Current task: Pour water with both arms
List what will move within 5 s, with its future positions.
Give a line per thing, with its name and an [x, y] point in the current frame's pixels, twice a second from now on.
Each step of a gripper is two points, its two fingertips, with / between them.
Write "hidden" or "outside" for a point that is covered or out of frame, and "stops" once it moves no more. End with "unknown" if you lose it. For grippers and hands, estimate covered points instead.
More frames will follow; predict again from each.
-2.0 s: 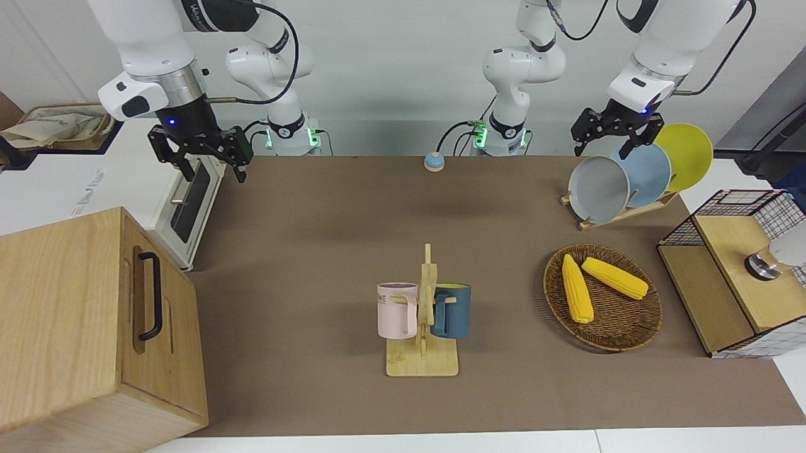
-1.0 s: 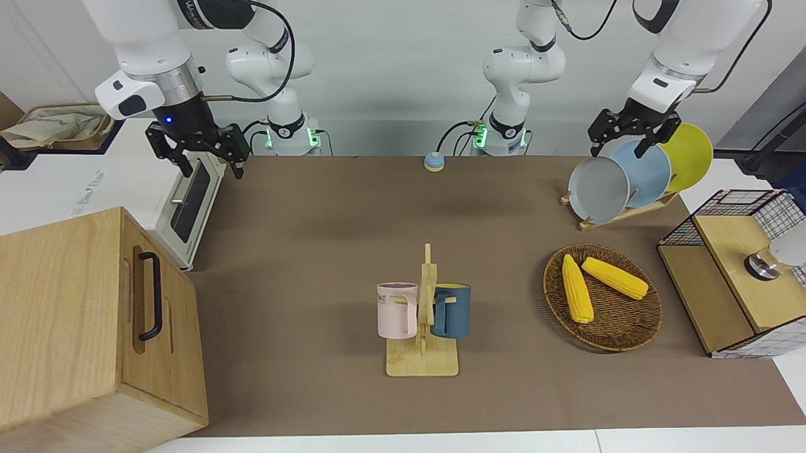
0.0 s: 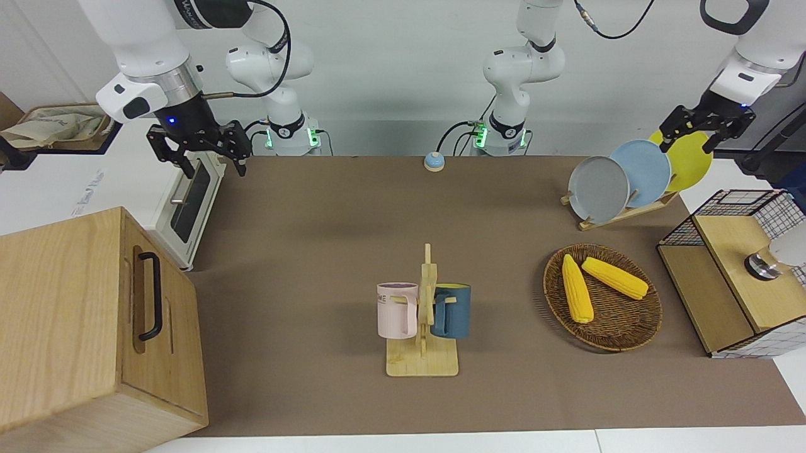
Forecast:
left gripper: [193, 179]/[243, 175] [233, 198]/[284, 189] [293, 233]/[342, 215] [323, 258]/[363, 238] [353, 283]/[384, 260] [360, 291]/[390, 268] [367, 302]/[394, 278] [375, 308]/[390, 289] [380, 306]/[385, 292] stops
right gripper: [662, 151]/[705, 152] [692, 156]/[733, 159] [731, 173]/[769, 175] [752, 198]/[784, 195] [773, 224]/[798, 214] [772, 231]/[800, 222] [769, 242]/[800, 235] [768, 252]/[796, 245] [774, 255]/[793, 244] stops

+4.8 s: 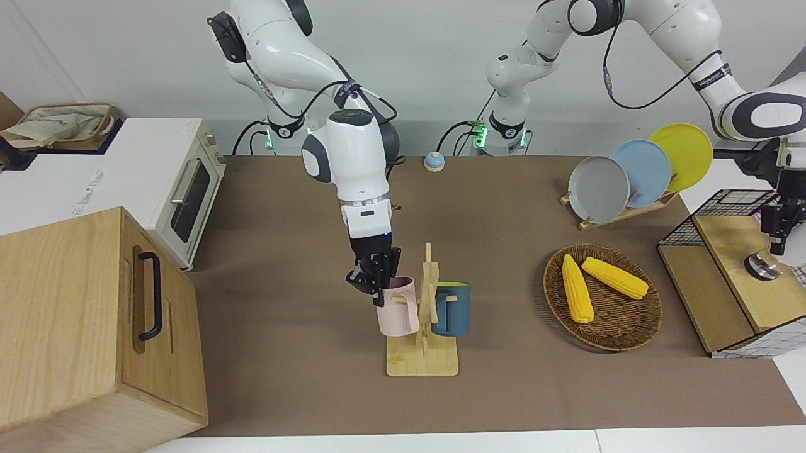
pink mug: [398, 306] [397, 302] [397, 302] [395, 301] [392, 300] [385, 300] [379, 299] [358, 290] [320, 274] [287, 256] [317, 219]
white bottle with silver cap: [786, 249] [786, 249] [786, 249] [794, 249] [797, 244] [794, 231] [790, 218] [781, 205] [765, 192] [748, 179] [701, 166]
left gripper: [379, 306]/[384, 292] [379, 306]/[384, 292] [379, 306]/[384, 291] [377, 305]/[382, 291] [373, 304]/[378, 290] [366, 303]/[371, 289] [360, 302]/[365, 289] [338, 294]/[344, 281] [299, 277]/[306, 264] [264, 259]/[273, 247] [293, 219]/[304, 208]
right gripper: [777, 255]/[792, 243] [777, 255]/[792, 243] [777, 255]/[792, 243] [790, 251]/[801, 240] [797, 243]/[805, 233] [794, 231]/[805, 222] [791, 219]/[805, 210] [777, 209]/[795, 200] [749, 200]/[771, 192] [720, 192]/[745, 183] [674, 179]/[700, 172]

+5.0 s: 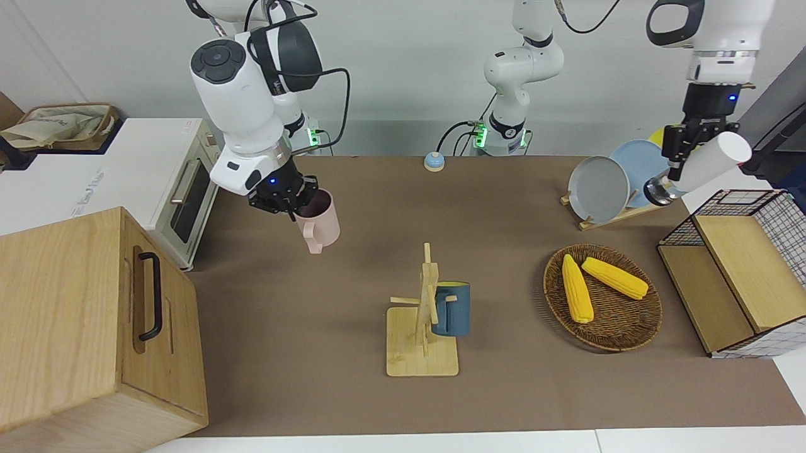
pink mug: [317, 219] [373, 206] [429, 193] [486, 208] [501, 222] [506, 226] stops
white bottle with silver cap: [701, 166] [661, 162] [621, 157] [607, 157] [594, 160] [586, 161] [581, 161] [555, 162] [531, 163] [517, 171] [513, 177]
left gripper: [293, 219]/[304, 208] [351, 205]/[362, 195] [409, 191]/[420, 182] [472, 203]/[482, 196] [489, 216]/[498, 209] [480, 217]/[509, 214] [448, 212]/[488, 212] [372, 221]/[412, 213] [294, 228]/[337, 215] [229, 198]/[274, 190] [208, 177]/[255, 172]
right gripper: [674, 179]/[700, 172] [636, 174]/[664, 169] [599, 169]/[627, 166] [585, 167]/[613, 165] [573, 169]/[601, 168] [565, 170]/[593, 169] [559, 170]/[587, 169] [535, 169]/[562, 169] [511, 169]/[538, 170] [499, 174]/[527, 176] [496, 177]/[523, 178]

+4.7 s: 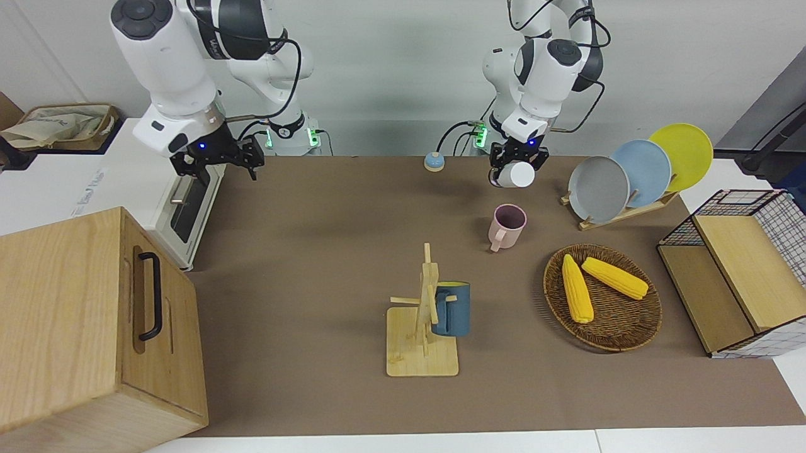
left gripper: [208, 184]/[254, 179] [208, 174]/[256, 169] [209, 165]/[257, 160] [209, 157]/[259, 152] stops

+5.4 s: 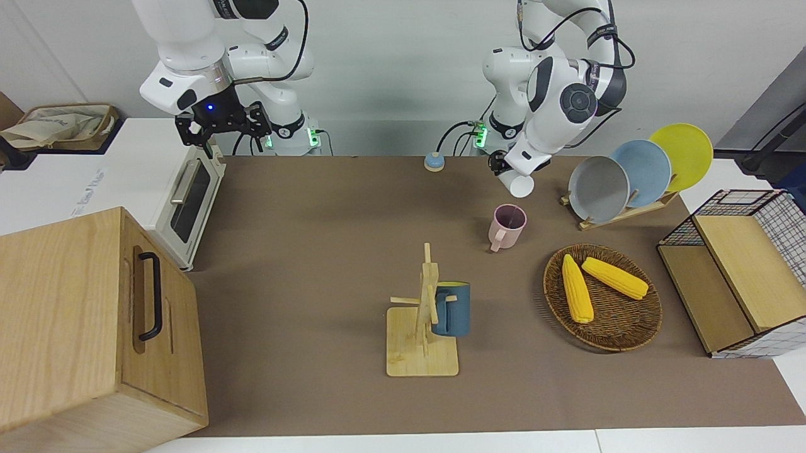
white bottle with silver cap: [514, 180] [513, 180] [513, 181] [512, 182] [511, 182] [522, 179] [554, 176] [637, 175] [715, 179] [779, 215] [788, 238]
right gripper: [499, 179]/[520, 171] [498, 179]/[520, 172] [498, 179]/[520, 172] [497, 180]/[521, 175] [494, 181]/[521, 180] [504, 180]/[531, 182] [536, 183]/[563, 183] [614, 186]/[641, 182] [689, 193]/[715, 185] [772, 221]/[793, 211] [779, 238]/[798, 229]

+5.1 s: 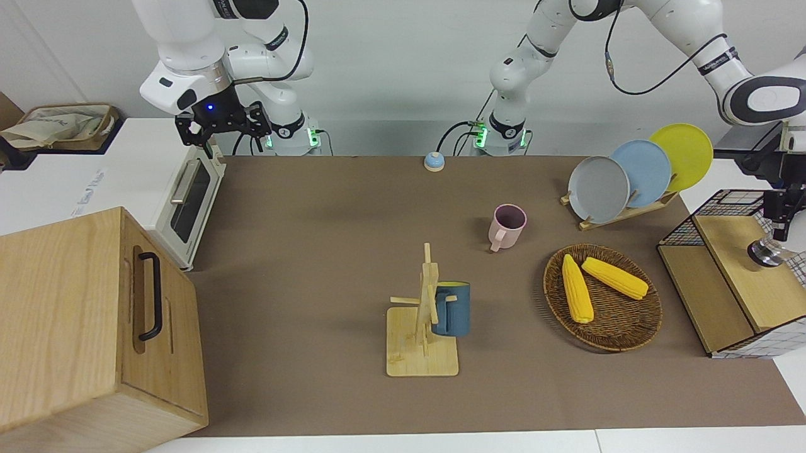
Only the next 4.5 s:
right gripper: [780, 240]/[798, 232] [780, 243]/[799, 234] [780, 246]/[800, 237] [773, 235]/[805, 229] [759, 209]/[801, 208] [718, 196]/[761, 195] [660, 192]/[699, 190] [623, 188]/[661, 186] [583, 181]/[626, 180] [550, 175]/[597, 176]

